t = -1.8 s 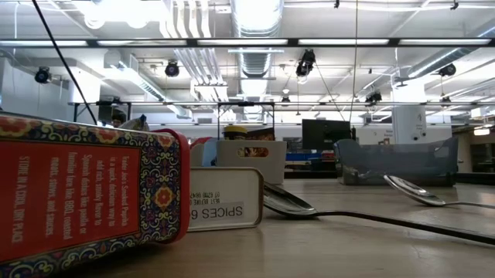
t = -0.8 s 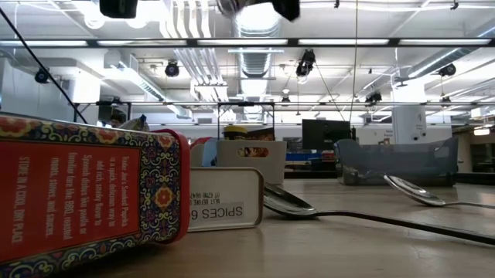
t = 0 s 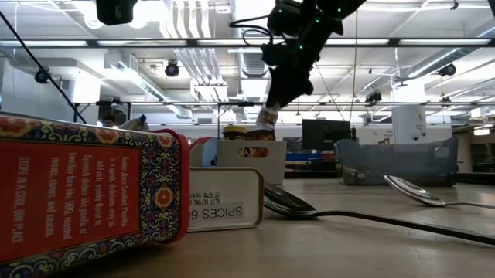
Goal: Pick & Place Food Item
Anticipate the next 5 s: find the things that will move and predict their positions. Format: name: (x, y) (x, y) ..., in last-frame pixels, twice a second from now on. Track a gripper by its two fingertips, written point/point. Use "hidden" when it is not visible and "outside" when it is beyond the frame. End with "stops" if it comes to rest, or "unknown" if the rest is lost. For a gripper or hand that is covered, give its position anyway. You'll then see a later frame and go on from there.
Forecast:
small clear spice jar: (268, 117) (268, 130) (266, 141) (269, 151) stops
jar with yellow lid: (235, 148) (235, 148) (235, 148) (235, 148) (243, 148) stops
robot's left gripper: outside (164, 0)/outside (164, 0)/outside (163, 5)/outside (163, 6)/outside (163, 6)/outside (163, 6)/outside (150, 37)/(161, 1) (125, 90)/(125, 55) (29, 138)/outside outside
robot's right gripper: (268, 106)/(273, 110) (270, 119)/(273, 121) (268, 136)/(270, 137) (268, 151)/(269, 150) (269, 157)/(270, 156) (272, 157)/(273, 157) (272, 131)/(274, 134) (276, 56)/(278, 72) (308, 16)/(305, 40) outside/(339, 26) outside/(349, 28)

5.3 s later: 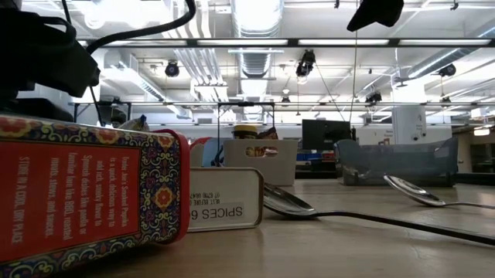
large metal serving spoon: hidden hidden hidden (213, 2) (244, 0) hidden hidden (293, 5) (317, 29) (342, 52) (359, 92)
robot's left gripper: outside outside (122, 39)/(122, 39) outside outside outside outside outside outside outside outside
robot's right gripper: (353, 1)/(350, 30) (353, 1)/(350, 30) outside outside outside outside outside (282, 8)/(282, 8) (328, 27)/(328, 27) (371, 57)/(371, 57) (395, 112)/(395, 112)

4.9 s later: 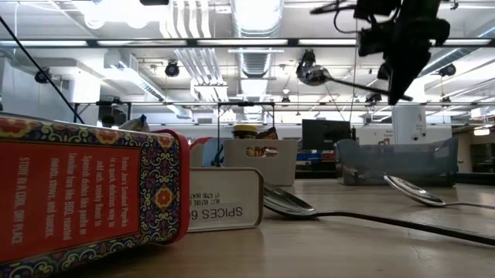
large metal serving spoon: (354, 85) (376, 118) (386, 140) (389, 154) (391, 168) (389, 171) stops
robot's left gripper: outside outside outside outside outside outside outside (154, 8)/outside (141, 63)/(157, 33) (161, 63)/(168, 36) (149, 63)/(153, 37)
robot's right gripper: (392, 103)/(392, 103) (411, 132)/(411, 132) (429, 146)/(429, 146) (431, 158)/(431, 158) (431, 170)/(431, 170) (425, 165)/(427, 166) (404, 141)/(410, 145) (376, 101)/(380, 110) (407, 66)/(414, 83) (457, 102)/(465, 113) (468, 163)/(480, 168)

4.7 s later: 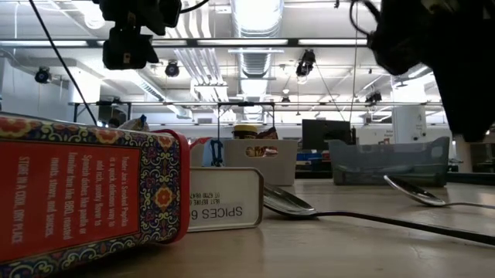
small metal spoon: (447, 198) (447, 198) (447, 198) (448, 198) (425, 140) (392, 108) (376, 126) (378, 150) (383, 164) (383, 168) (383, 170)
robot's left gripper: (155, 61)/(161, 35) (146, 61)/(149, 35) (138, 64)/(139, 37) (138, 64)/(139, 37) (138, 64)/(138, 38) (139, 64)/(139, 37) (138, 64)/(138, 38) (136, 66)/(135, 40) stops
robot's right gripper: (461, 131)/(473, 139) (455, 180)/(468, 180) (464, 200)/(475, 198) (471, 213)/(472, 213) (434, 150)/(434, 150) (383, 102)/(383, 102) (356, 123)/(356, 123) (370, 152)/(370, 152) (375, 163)/(375, 163) (370, 163)/(370, 163) (368, 163)/(371, 163)

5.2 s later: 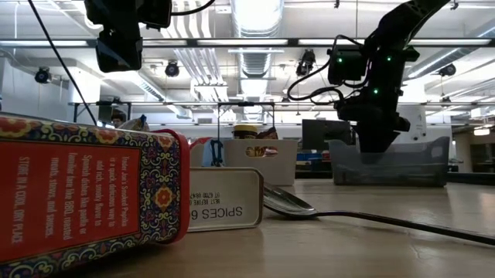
robot's left gripper: (136, 66)/(135, 40) (125, 66)/(132, 40) (140, 28)/outside (121, 26)/outside (63, 71)/outside (92, 65)/(151, 13) (126, 75)/(187, 31) (126, 94)/(209, 42) (129, 113)/(208, 71) (127, 113)/(211, 74) (65, 128)/(187, 59)
robot's right gripper: (366, 163)/(372, 163) (351, 152)/(363, 153) (342, 128)/(352, 132) (344, 124)/(353, 128) (354, 115)/(360, 122) (355, 115)/(359, 122) (354, 115)/(358, 122) (349, 113)/(354, 121) (346, 112)/(351, 120) stops

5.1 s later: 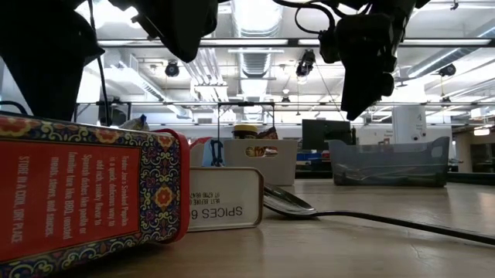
red patterned paprika tin: (87, 193) (97, 148) (91, 178) (86, 190) (86, 158) (112, 0) hidden hidden hidden hidden hidden
robot's left gripper: (62, 127)/(181, 59) (42, 166)/(177, 97) (25, 194)/(155, 142) (9, 208)/(134, 175) (21, 202)/(111, 177) outside outside outside outside outside outside
robot's right gripper: (345, 111)/(350, 119) (344, 111)/(349, 119) (341, 109)/(346, 118) (341, 109)/(346, 118) (341, 109)/(346, 118) (341, 109)/(346, 118) (311, 90)/(317, 102) outside outside outside outside

